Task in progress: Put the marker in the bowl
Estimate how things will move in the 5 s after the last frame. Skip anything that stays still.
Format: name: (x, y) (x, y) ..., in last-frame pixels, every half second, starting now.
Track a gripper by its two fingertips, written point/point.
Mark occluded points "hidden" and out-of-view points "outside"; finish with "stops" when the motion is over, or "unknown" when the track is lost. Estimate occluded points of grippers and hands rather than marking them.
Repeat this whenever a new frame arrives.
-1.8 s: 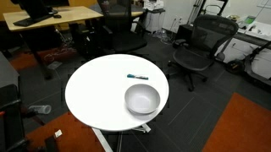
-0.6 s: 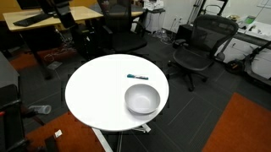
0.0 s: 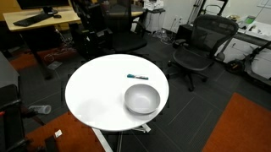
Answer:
gripper: (102, 41)/(88, 28) (114, 45)/(105, 34) (120, 50)/(114, 39) (127, 58)/(125, 46) (130, 64)/(130, 54) (133, 70)/(133, 60) (136, 74)/(136, 64) (137, 78)/(138, 69) (137, 81)/(138, 71) (137, 81)/(138, 76) (138, 79)/(138, 77)

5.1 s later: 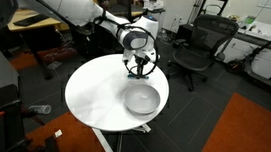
teal marker: (138, 77) (141, 72) (143, 64) (146, 65) (149, 66) (147, 75) (145, 84) (143, 92) (142, 99) (141, 104) (141, 104)
gripper: (138, 78)/(138, 77) (141, 74)/(141, 72) (143, 66)/(143, 64) (147, 63)/(146, 61) (149, 69)/(149, 67) (149, 80)/(149, 77) (144, 88)/(145, 85) (142, 96)/(143, 90) (142, 99)/(145, 85) (143, 86)/(146, 71) (137, 72)/(138, 57)

